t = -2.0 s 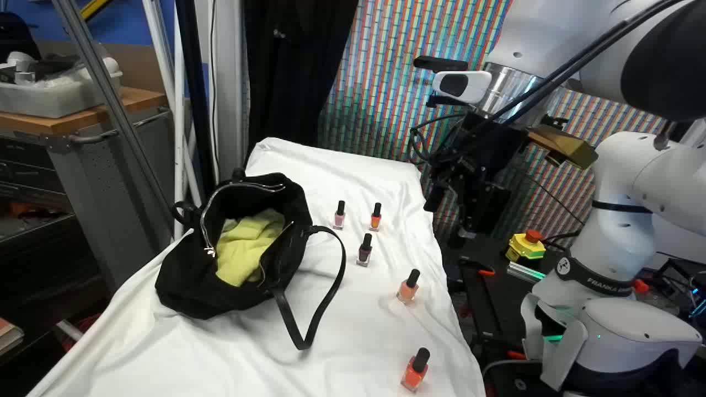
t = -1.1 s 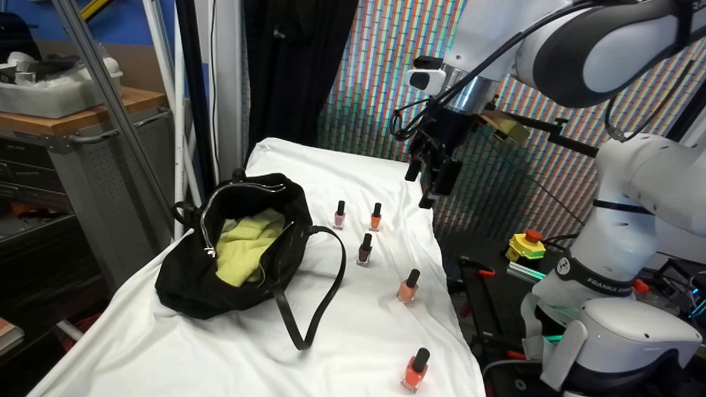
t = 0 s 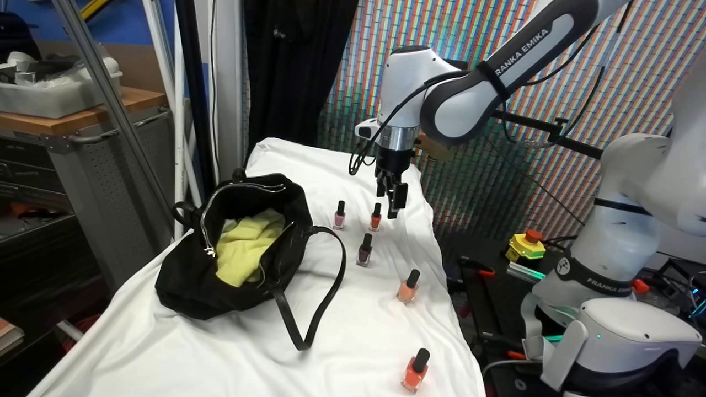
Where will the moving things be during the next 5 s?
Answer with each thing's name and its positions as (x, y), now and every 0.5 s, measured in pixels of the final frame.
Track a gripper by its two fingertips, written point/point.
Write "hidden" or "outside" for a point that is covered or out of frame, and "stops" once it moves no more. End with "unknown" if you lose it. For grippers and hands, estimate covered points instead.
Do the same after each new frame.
orange nail polish bottle: (376, 217) (376, 217) (376, 217) (376, 217) (375, 217) (372, 216) (371, 214) (360, 197) (328, 184) (283, 188) (250, 199)
gripper: (380, 196)/(391, 216) (375, 199)/(385, 219) (372, 206)/(382, 226) (369, 210)/(379, 229) (369, 210)/(378, 229) (370, 218)/(375, 228) (369, 219)/(374, 227) (359, 198)/(364, 208) (323, 185)/(328, 198) (276, 186)/(282, 202) (246, 194)/(251, 210)

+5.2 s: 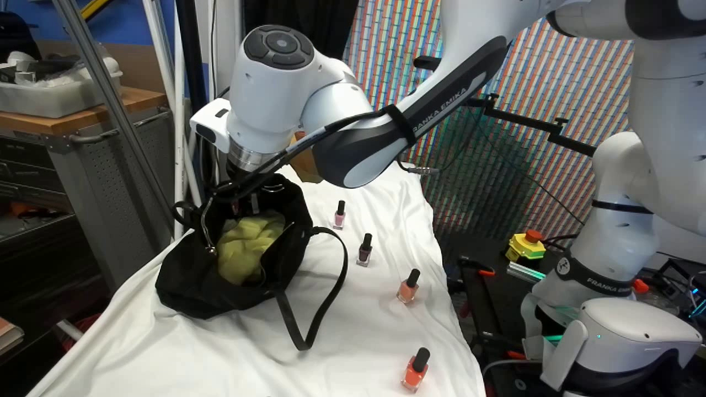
orange nail polish bottle: (237, 204) (237, 212) (237, 219) stops
gripper: (238, 198)/(242, 214) (231, 192)/(237, 225) (250, 185)/(258, 220) (304, 172)/(313, 203) (342, 183)/(349, 210) (350, 195)/(355, 220) (349, 207)/(353, 231) (348, 217)/(352, 241) (345, 211)/(347, 235) (339, 204)/(343, 229) (337, 206)/(346, 231)

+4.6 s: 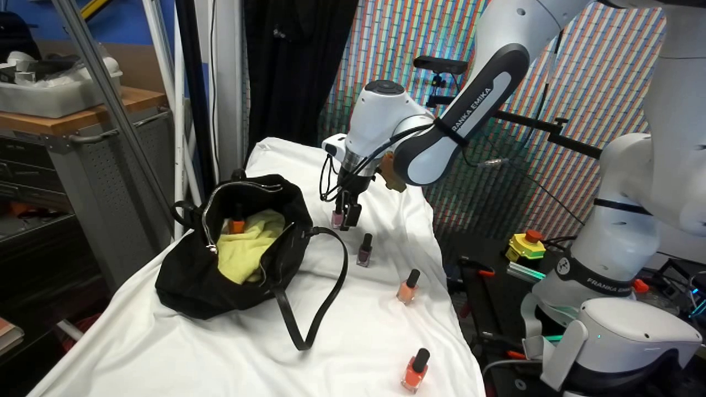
pink nail polish bottle: (338, 215) (338, 216) (337, 215) (335, 211) (333, 206) (329, 199) (313, 188) (296, 180) (277, 195) (266, 225) (265, 231)
gripper: (338, 205)/(343, 229) (336, 207)/(347, 231) (330, 208)/(341, 232) (332, 214)/(338, 227) (334, 213)/(339, 223) (326, 199)/(331, 210) (309, 175)/(315, 190) (290, 177)/(299, 195) (272, 193)/(280, 211) (261, 215)/(268, 232) (247, 202)/(252, 221)

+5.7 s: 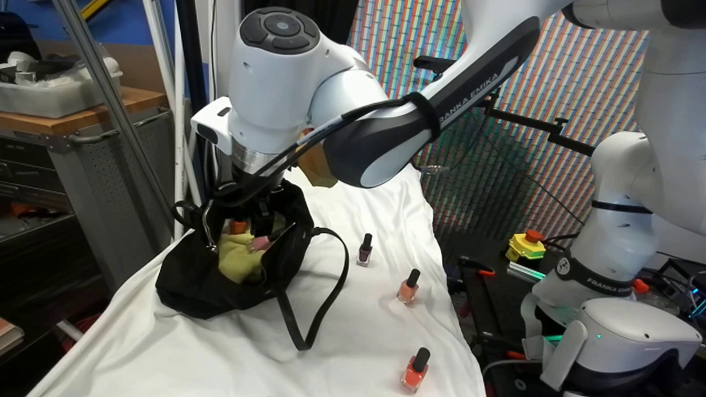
gripper: (246, 190)/(255, 230) (296, 191)/(306, 230) (345, 197)/(352, 232) (355, 211)/(356, 241) (363, 222)/(360, 249) (368, 239)/(365, 266) (367, 243)/(365, 270) (360, 241)/(358, 268) (360, 247)/(359, 268) (361, 253)/(361, 268) (361, 241)/(362, 256)

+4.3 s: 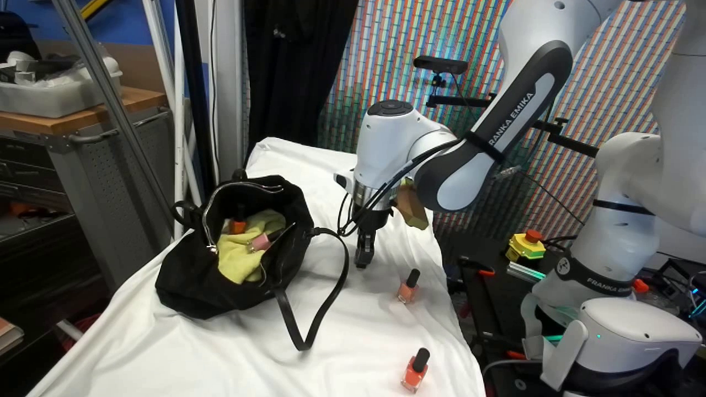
dark purple nail polish bottle: (364, 250) (365, 248) (353, 213) (322, 186) (294, 216) (266, 245) (249, 262) stops
gripper: (360, 252)/(361, 267) (362, 250)/(364, 266) (352, 209)/(354, 225) (317, 179)/(319, 198) (269, 186)/(270, 208) (237, 201)/(236, 224) (232, 188)/(228, 229) (253, 194)/(254, 236) (321, 202)/(327, 243) (377, 223)/(380, 261) (398, 248)/(395, 285)

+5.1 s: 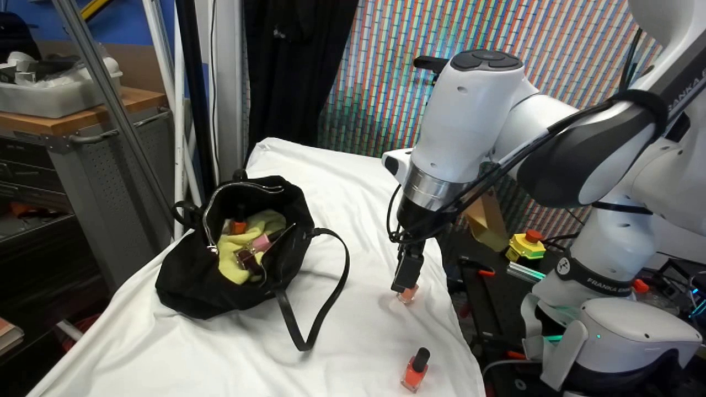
peach nail polish bottle: (408, 287) (408, 287) (408, 287) (408, 287) (408, 287) (408, 287) (407, 289) (400, 275) (371, 229) (319, 189) (271, 199)
gripper: (401, 251)/(396, 288) (410, 262)/(403, 296) (411, 272)/(404, 304) (407, 280)/(398, 311) (405, 279)/(395, 309) (402, 285)/(395, 307) (400, 289)/(396, 302) (397, 281)/(393, 295) (365, 229)/(360, 243) (311, 183)/(305, 198) (264, 194)/(257, 209)

